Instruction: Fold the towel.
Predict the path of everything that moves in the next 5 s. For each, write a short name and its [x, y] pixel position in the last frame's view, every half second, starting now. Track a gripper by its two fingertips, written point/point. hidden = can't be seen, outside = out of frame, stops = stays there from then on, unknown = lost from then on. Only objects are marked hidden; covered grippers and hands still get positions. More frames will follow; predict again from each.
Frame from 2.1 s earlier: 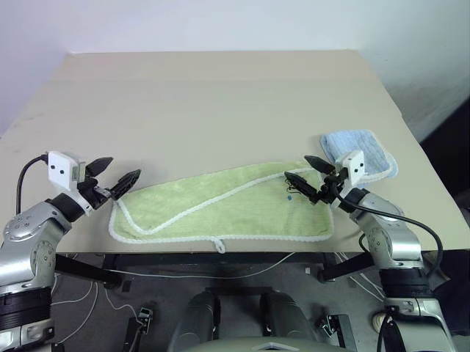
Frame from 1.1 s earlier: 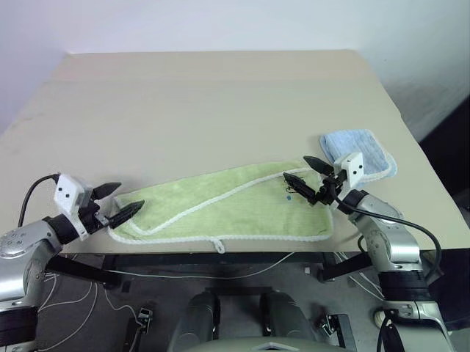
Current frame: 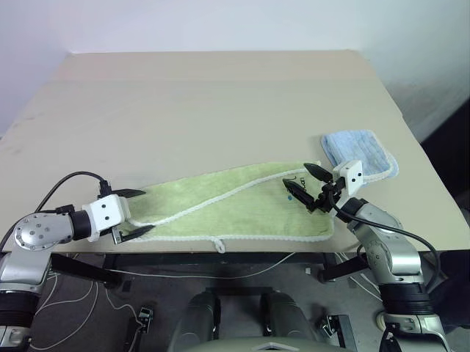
green towel: [229, 205] [229, 205] [229, 205] [229, 205] [228, 205] [228, 205] [215, 171] [197, 101] [205, 157] [211, 184] [207, 178]
left gripper: [146, 192]/[155, 225] [145, 198]/[150, 222] [146, 208]/[147, 221] [145, 207]/[146, 213] [142, 199]/[146, 205] [145, 202]/[148, 208] [116, 120]/[119, 123] [76, 73]/[82, 77] [98, 164]/[102, 168] [110, 193]/[114, 197] [110, 170]/[118, 174]
right gripper: [303, 164]/[283, 180] [303, 163]/[282, 179] [302, 161]/[282, 177] [308, 155]/[288, 175] [313, 156]/[301, 174] [305, 165]/[305, 169] [309, 115]/[309, 120] [324, 65]/[324, 70] [325, 152]/[324, 158] [316, 183]/[314, 189] [300, 155]/[299, 163]

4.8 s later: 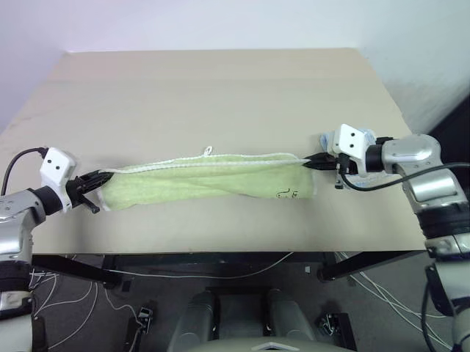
green towel: [207, 179] [208, 177] [209, 177] [209, 177] [209, 177] [210, 177] [223, 176] [223, 178] [208, 177] [206, 178] [204, 178]
left gripper: [110, 172]/[114, 174] [111, 169]/[124, 173] [90, 165]/[117, 179] [112, 174]/[135, 193] [141, 184]/[160, 206] [163, 194]/[178, 219] [166, 194]/[181, 219] [169, 194]/[184, 219] [172, 194]/[187, 218] [172, 197]/[189, 220] [161, 194]/[179, 202]
right gripper: [303, 158]/[303, 164] [296, 150]/[295, 160] [328, 115]/[310, 145] [304, 170]/[296, 173] [298, 191]/[290, 178] [303, 189]/[296, 171] [318, 178]/[316, 174] [308, 158]/[305, 154] [230, 177]/[228, 180] [235, 179]/[225, 192] [238, 154]/[235, 160]

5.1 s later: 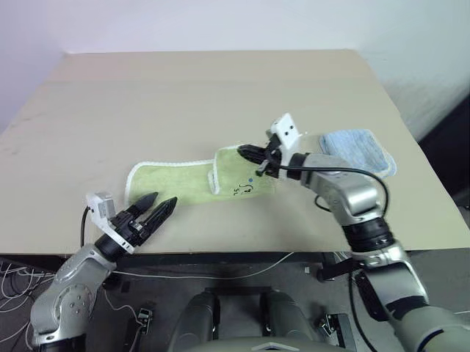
green towel: [203, 178] [205, 180] [205, 180] [207, 179] [209, 178] [162, 179] [180, 172] [187, 176] [192, 177] [191, 178] [190, 181]
left gripper: [158, 193]/[177, 197] [155, 206]/[159, 200] [142, 202]/[146, 194] [143, 194]/[146, 187] [144, 190]/[147, 185] [90, 183]/[93, 178] [153, 144]/[155, 140] [192, 168]/[201, 174] [189, 165]/[212, 180] [174, 155]/[183, 160] [176, 177]/[182, 181]
right gripper: [239, 148]/[237, 151] [230, 177]/[228, 180] [231, 145]/[230, 148] [238, 148]/[236, 151] [245, 154]/[244, 157] [246, 155]/[245, 158] [248, 154]/[246, 157] [251, 156]/[250, 159] [253, 157]/[252, 160] [217, 151]/[215, 154] [210, 181]/[209, 184]

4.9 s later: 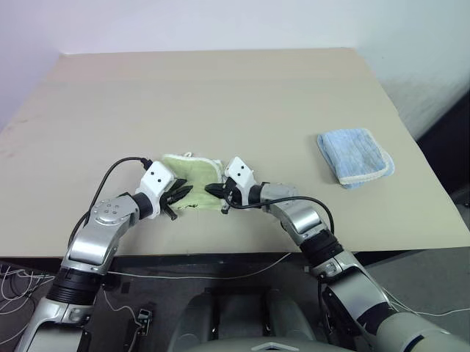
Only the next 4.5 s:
green towel: [190, 182] [190, 180] [192, 179] [201, 177] [209, 179] [187, 165] [35, 122] [35, 177] stops
left gripper: [187, 180]/[193, 186] [133, 165]/[137, 159] [156, 186]/[162, 179] [178, 190]/[186, 181] [190, 196]/[193, 193] [161, 171]/[163, 167] [23, 128]/[26, 123] [38, 197]/[40, 191] [70, 185]/[77, 180] [160, 147]/[187, 155]
right gripper: [206, 186]/[205, 188] [225, 165]/[224, 168] [228, 165]/[227, 168] [231, 164]/[230, 166] [233, 162]/[231, 165] [235, 159]/[234, 162] [235, 159]/[234, 162] [236, 160]/[234, 163] [236, 161]/[234, 164] [244, 158]/[242, 161]

